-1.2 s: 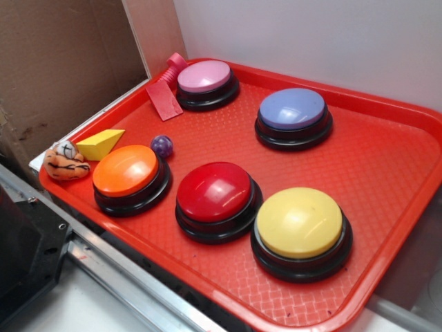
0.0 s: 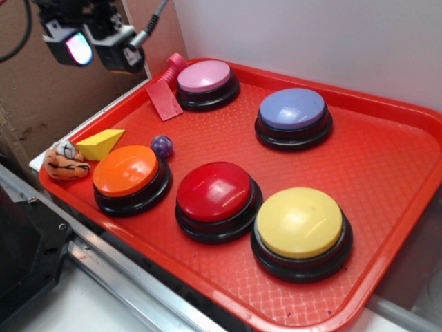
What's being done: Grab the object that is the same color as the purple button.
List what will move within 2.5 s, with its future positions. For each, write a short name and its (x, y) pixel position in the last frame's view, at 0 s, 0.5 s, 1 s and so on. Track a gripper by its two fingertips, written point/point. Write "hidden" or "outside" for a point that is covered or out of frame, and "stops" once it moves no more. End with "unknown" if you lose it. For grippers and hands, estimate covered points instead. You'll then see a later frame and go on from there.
small purple ball: (162, 146) (162, 146) (162, 146) (162, 146) (154, 134) (141, 67)
robot's right gripper: (87, 63)/(130, 66) (124, 103)/(165, 106) (146, 136)/(183, 139) (157, 144)/(188, 148) (155, 141)/(178, 143) (147, 69)/(169, 69)

